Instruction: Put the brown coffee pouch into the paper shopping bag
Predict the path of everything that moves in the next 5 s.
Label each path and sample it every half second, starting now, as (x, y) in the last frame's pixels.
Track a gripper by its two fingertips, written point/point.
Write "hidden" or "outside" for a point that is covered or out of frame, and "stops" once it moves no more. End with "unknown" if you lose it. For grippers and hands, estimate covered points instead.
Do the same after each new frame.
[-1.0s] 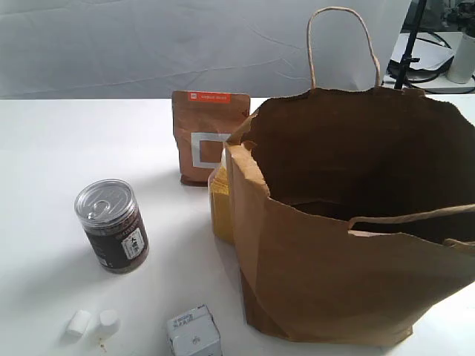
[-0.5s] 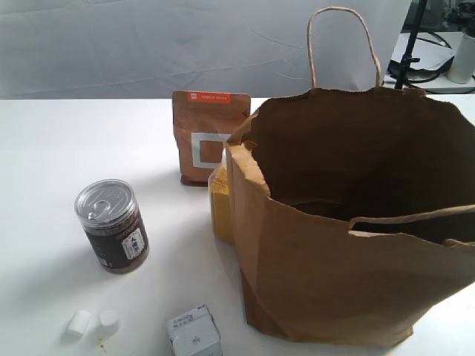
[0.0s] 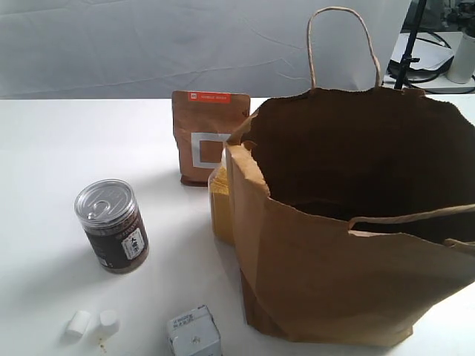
brown coffee pouch: (211, 139) (211, 139) (211, 139) (211, 139) (211, 138) (213, 135) (215, 108) (224, 39) (295, 18) (380, 40) (374, 173)
robot's right gripper: outside outside (171, 20)/(201, 3) (191, 71)/(215, 52) (197, 111)/(219, 92) (206, 134)/(221, 120) (214, 102)/(219, 97) outside outside outside (394, 148)/(403, 139)

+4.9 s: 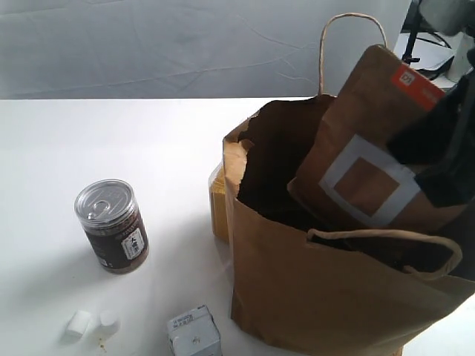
brown coffee pouch: (386, 157) (325, 234) (303, 218) stops
robot's right gripper: (403, 148)/(412, 139) (358, 153)/(391, 122) (396, 41)/(402, 36) outside outside outside outside stops

